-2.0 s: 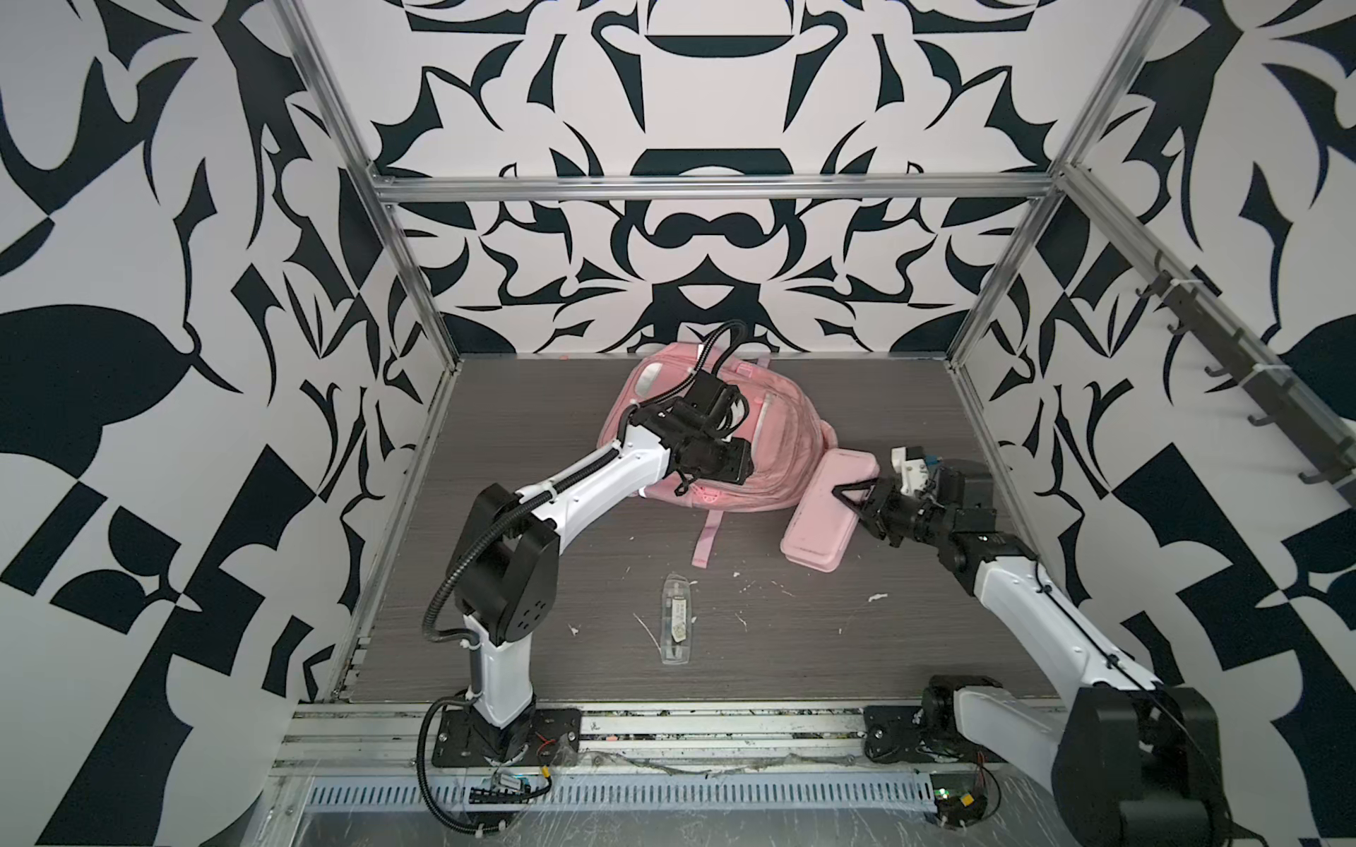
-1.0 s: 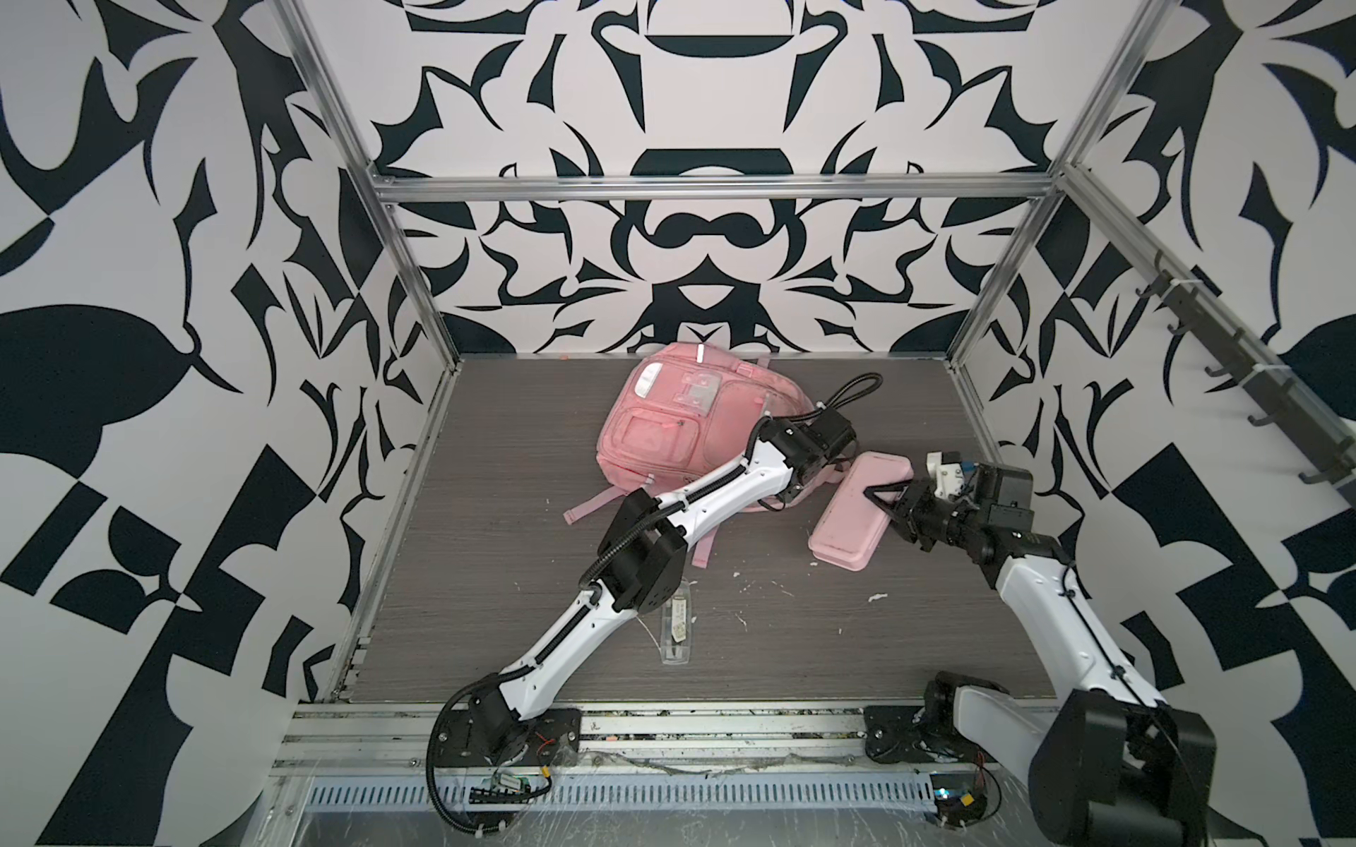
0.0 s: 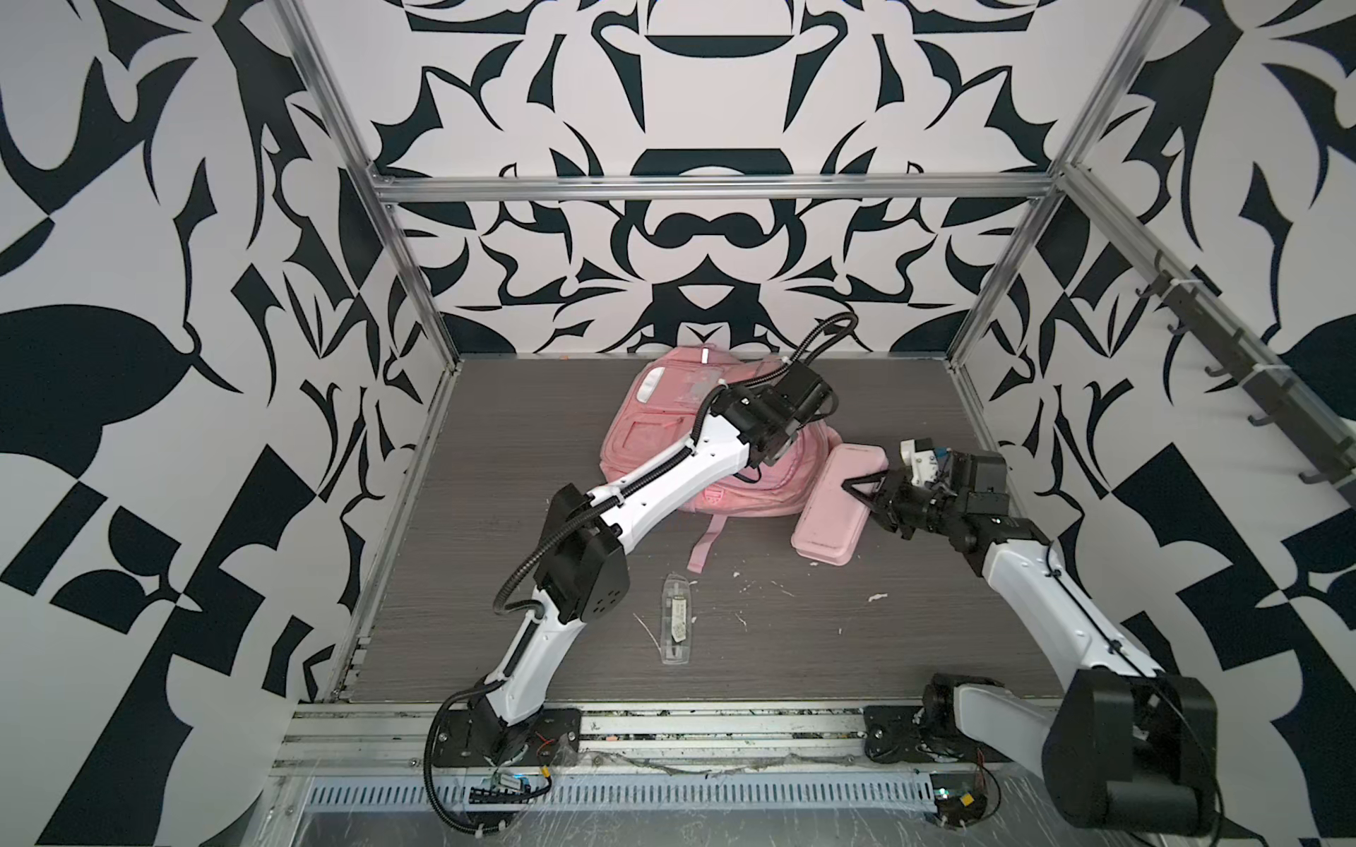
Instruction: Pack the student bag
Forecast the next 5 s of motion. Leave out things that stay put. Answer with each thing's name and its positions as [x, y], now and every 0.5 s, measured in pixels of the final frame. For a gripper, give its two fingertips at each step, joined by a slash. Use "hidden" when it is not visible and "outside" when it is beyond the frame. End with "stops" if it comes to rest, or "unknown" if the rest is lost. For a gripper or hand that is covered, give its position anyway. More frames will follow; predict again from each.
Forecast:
pink backpack: [716, 434] [719, 445] [719, 450] [706, 452] [694, 449] stops
pink pencil case: [839, 504] [799, 474] [769, 449] hidden hidden hidden hidden hidden hidden hidden hidden
robot's left gripper: [753, 423]/[754, 424] [727, 424]/[729, 425] [724, 427]/[726, 428] [714, 421]/[716, 421] [710, 418]/[711, 418] [709, 419]/[711, 419] [710, 422]/[712, 422] [710, 423]/[712, 423] [711, 423]/[712, 423] [711, 423]/[713, 423] [727, 431]/[729, 431]
robot's right gripper: [844, 484]/[849, 494] [806, 457]/[811, 466] [759, 426]/[764, 436] [716, 423]/[720, 432] [686, 412]/[700, 425] [692, 424]/[705, 433] [685, 427]/[699, 435] [685, 429]/[697, 436] [686, 427]/[693, 431] [691, 435]/[701, 441] [753, 469]/[771, 473]

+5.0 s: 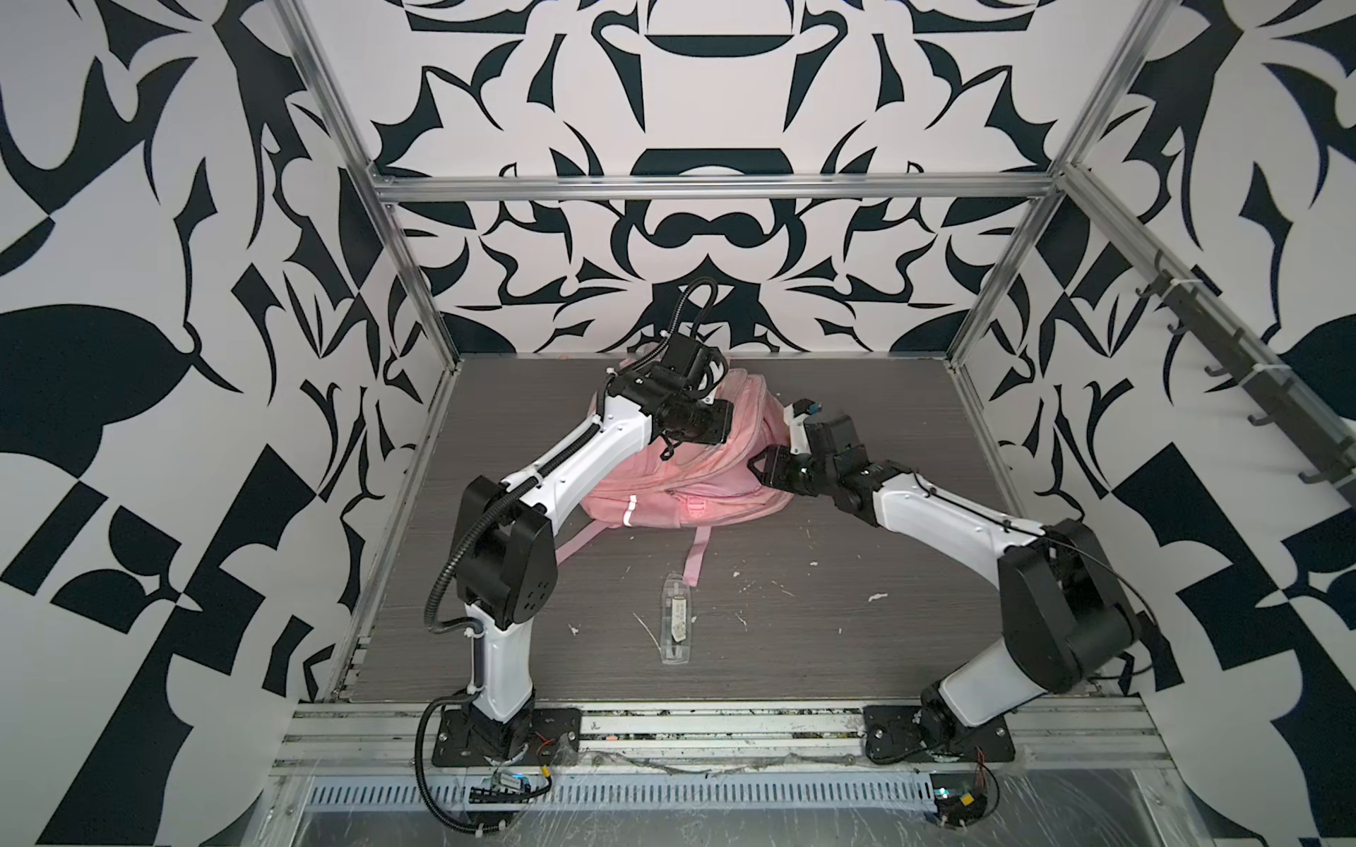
robot's left gripper: [725, 430]/[727, 430] [735, 442]/[756, 444] [670, 469]/[694, 466] [639, 506]/[656, 490] [648, 500]/[661, 483] [646, 502]/[659, 485] [643, 504]/[656, 488] [639, 506]/[653, 490] [638, 503]/[650, 487] [641, 484]/[642, 481] [627, 479]/[629, 477]
robot's right gripper: [749, 464]/[766, 469] [762, 507]/[783, 506] [716, 520]/[731, 514] [688, 514]/[703, 507] [679, 506]/[695, 499] [677, 506]/[692, 499] [679, 505]/[690, 499] [685, 500]/[689, 498] [685, 510]/[686, 509] [687, 512]/[688, 511] [709, 523]/[710, 522]

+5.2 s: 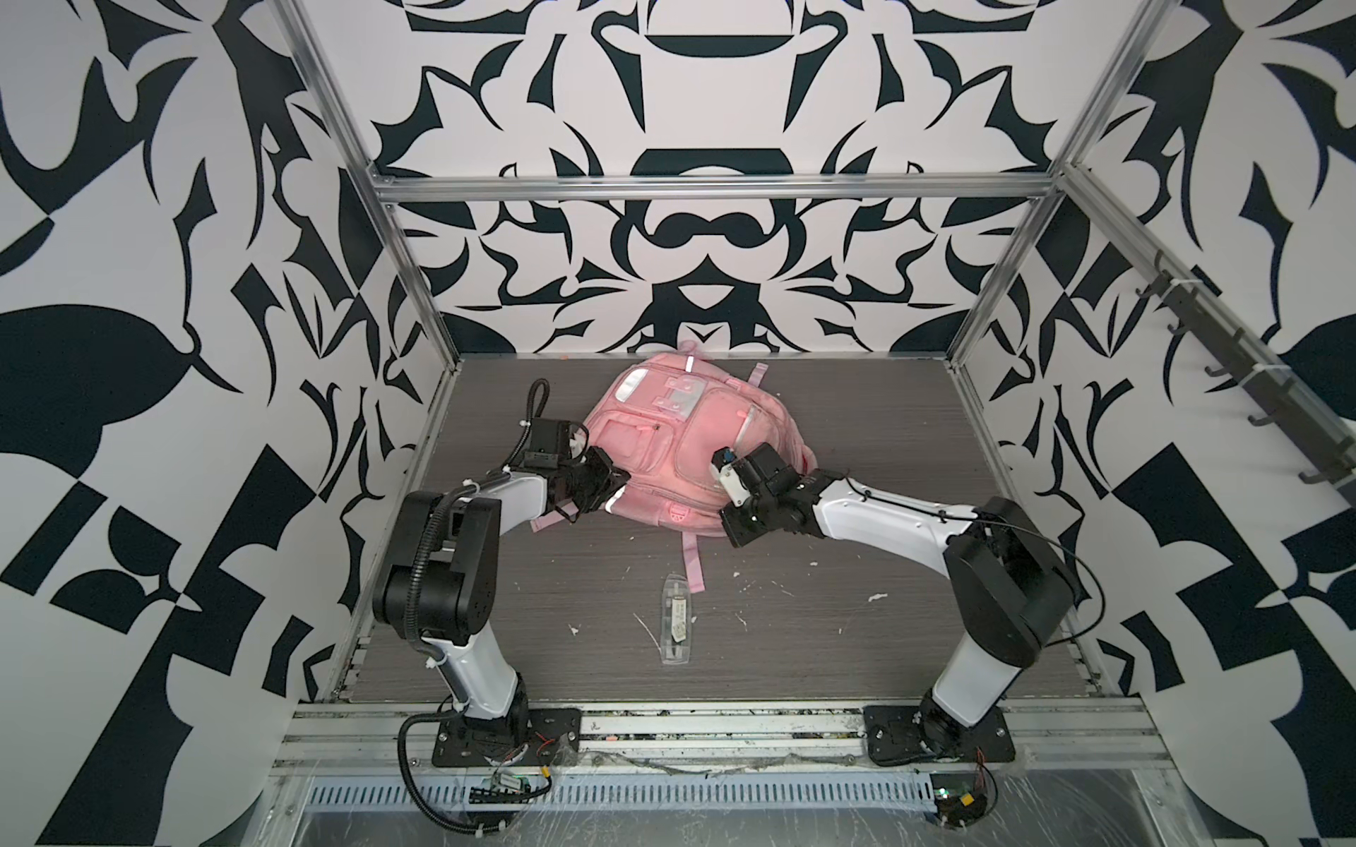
pink backpack: [695, 440] [691, 434] [702, 437] [703, 439] [700, 443] [695, 443] [693, 443] [701, 448] [712, 459] stops
robot's left gripper: [625, 478]/[626, 476] [622, 472]/[627, 465] [623, 468]/[640, 447] [662, 495]/[680, 481] [672, 507]/[682, 499] [671, 497]/[673, 495] [657, 491]/[659, 489] [645, 463]/[654, 455] [631, 476]/[646, 463] [646, 507]/[662, 495] [650, 512]/[661, 504]
robot's right gripper: [729, 522]/[730, 521] [752, 517]/[753, 516] [720, 526]/[721, 526] [706, 529]/[707, 528] [704, 531]/[706, 530] [719, 524]/[720, 523] [743, 509]/[745, 509] [711, 517]/[713, 517] [683, 542]/[685, 541] stops

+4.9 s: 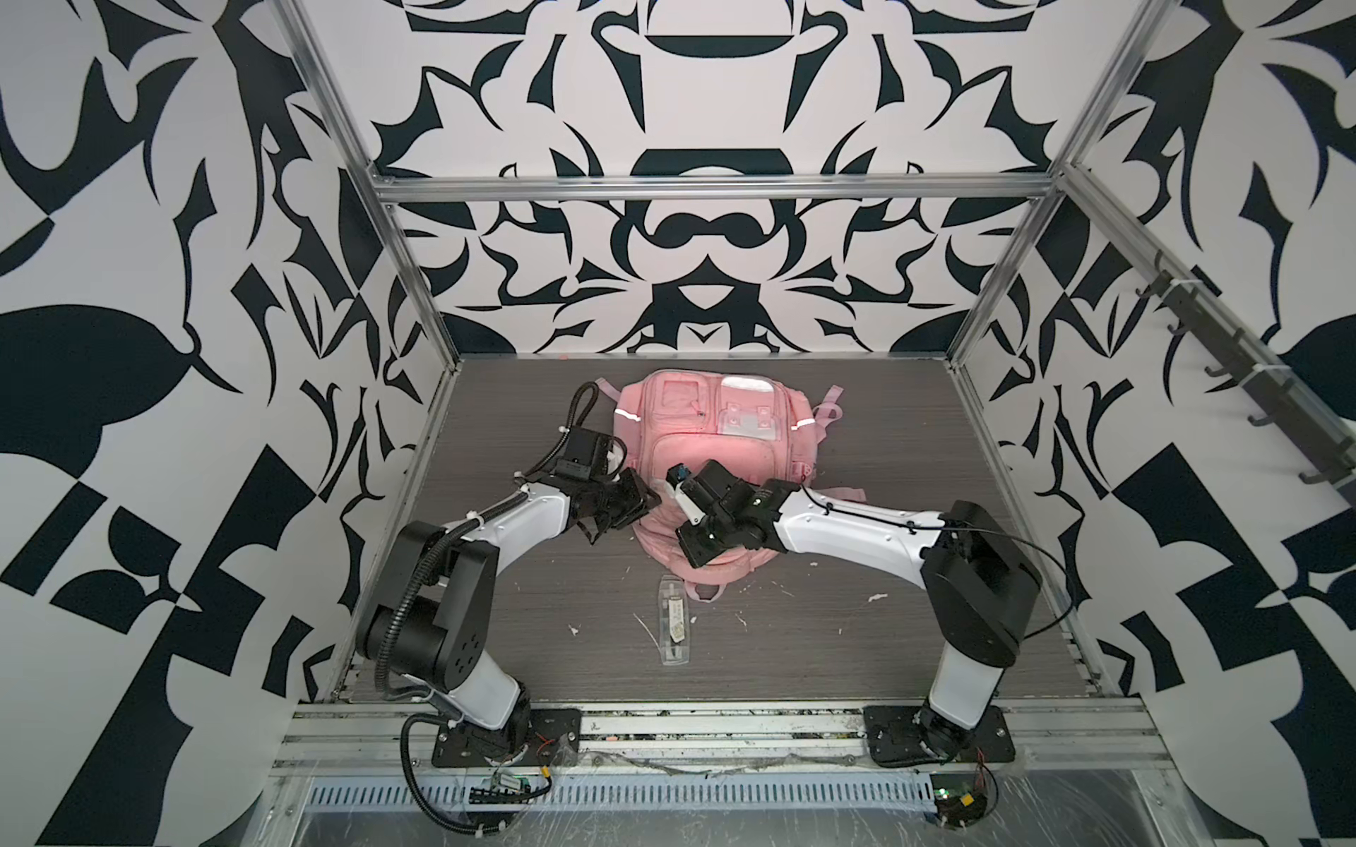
robot's left gripper: [650, 510]/[661, 502] [656, 523]/[669, 514] [662, 517]/[665, 515] [638, 492]/[640, 491] [631, 472]/[644, 460] [629, 492]/[647, 476] [655, 503]/[664, 496] [648, 494]/[650, 492] stops
robot's right gripper: [685, 544]/[686, 543] [685, 544]/[686, 543] [692, 538]/[694, 538] [747, 523]/[748, 523] [723, 526]/[724, 525] [696, 535]/[697, 534] [693, 533]/[694, 532] [720, 531]/[722, 530] [756, 511]/[757, 511] [775, 488]/[776, 487] [770, 478]/[771, 478]

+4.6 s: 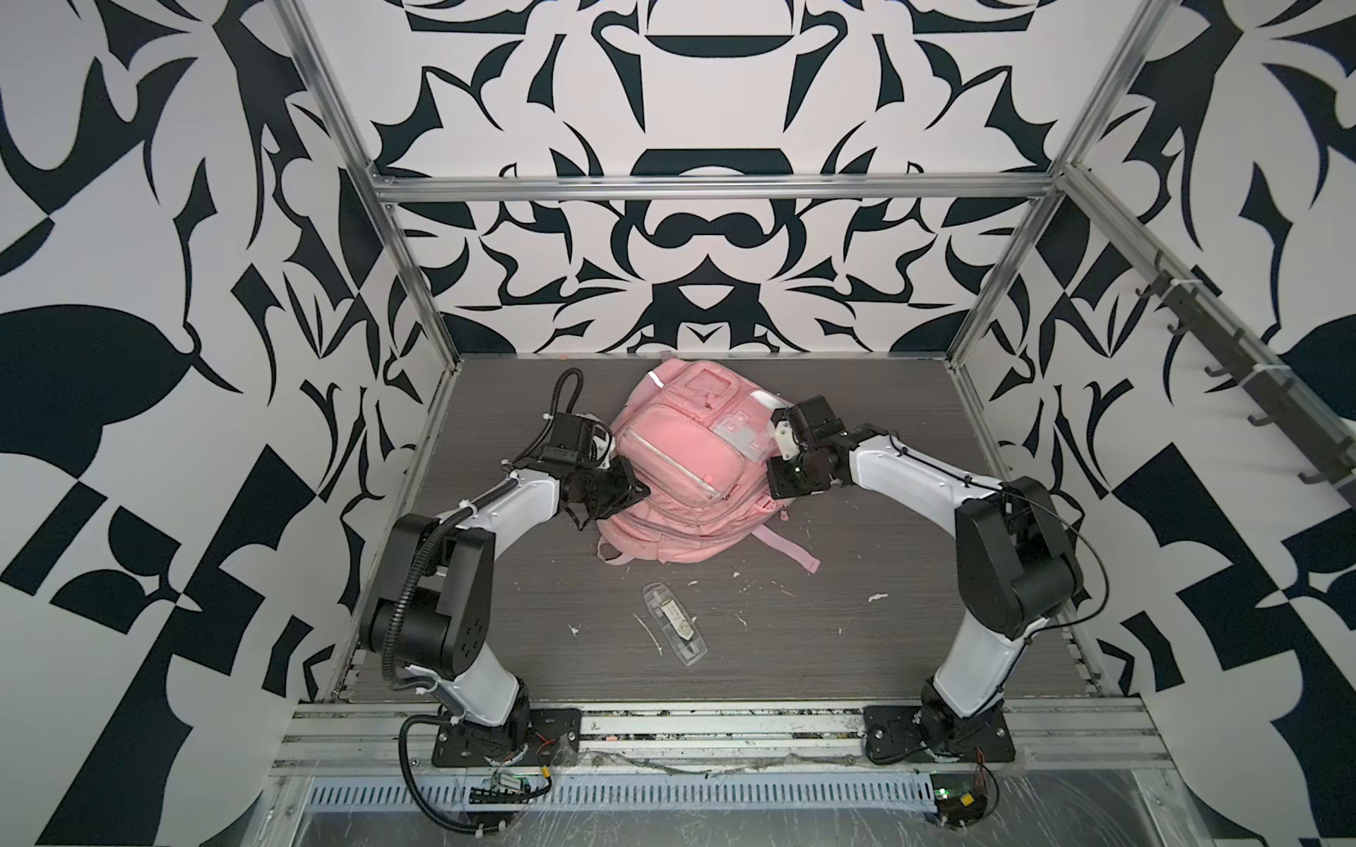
robot's right gripper: [774, 485]/[776, 485] [770, 479]/[771, 479] [780, 480]/[792, 480] [769, 481]/[797, 480] [719, 487]/[744, 485] [712, 473]/[737, 472] [709, 488]/[734, 486] [715, 511]/[738, 505] [727, 508]/[744, 504] [728, 517]/[743, 513] [726, 515]/[735, 512]

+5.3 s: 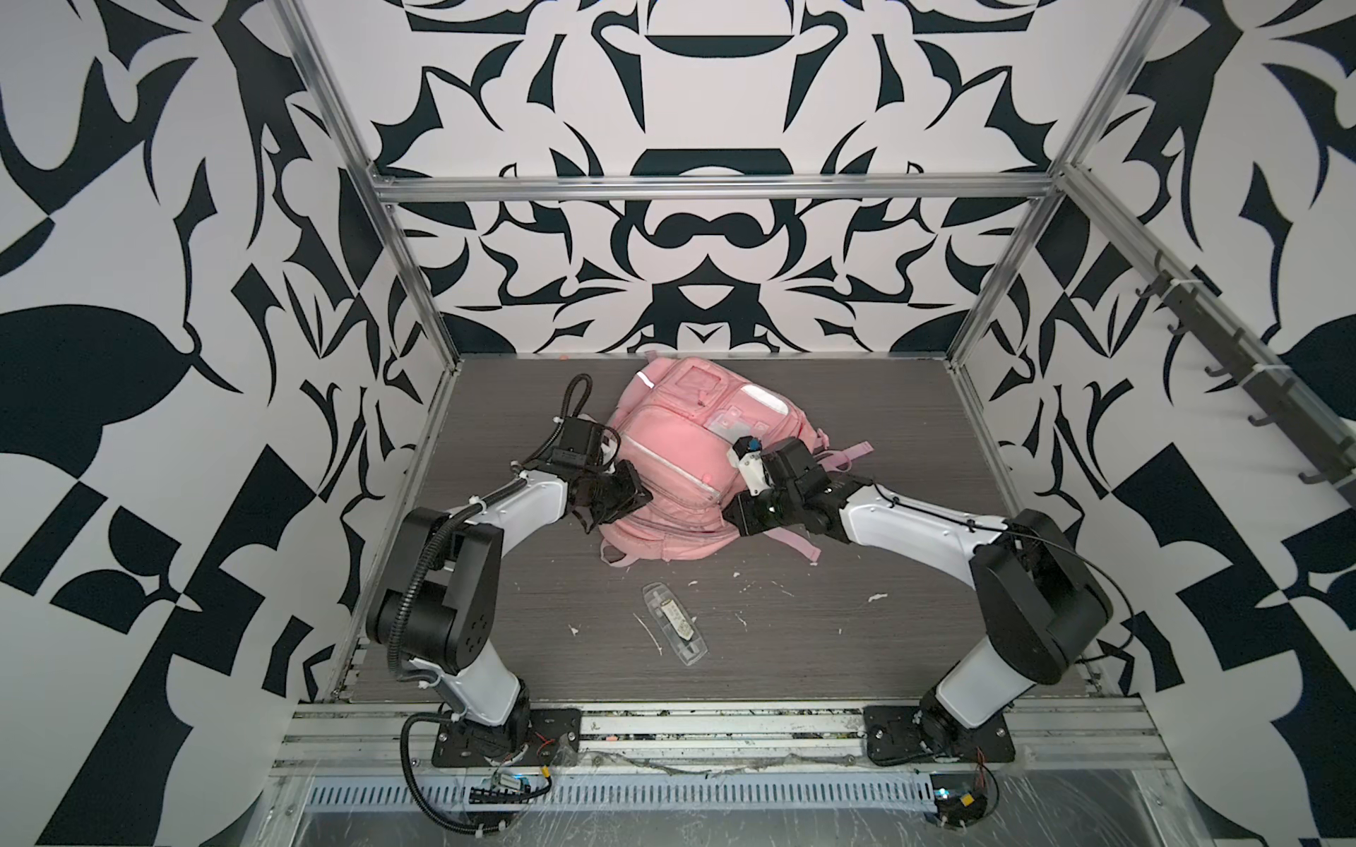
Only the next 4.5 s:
robot's right gripper: [724, 515]/[728, 513] [722, 521]/[735, 517] [723, 517]/[732, 515] [722, 520]/[723, 519] [722, 523]/[735, 517] [725, 518]/[732, 514] [728, 511]/[730, 510] [711, 531]/[713, 530] [686, 527]/[688, 526] [688, 507]/[689, 506]

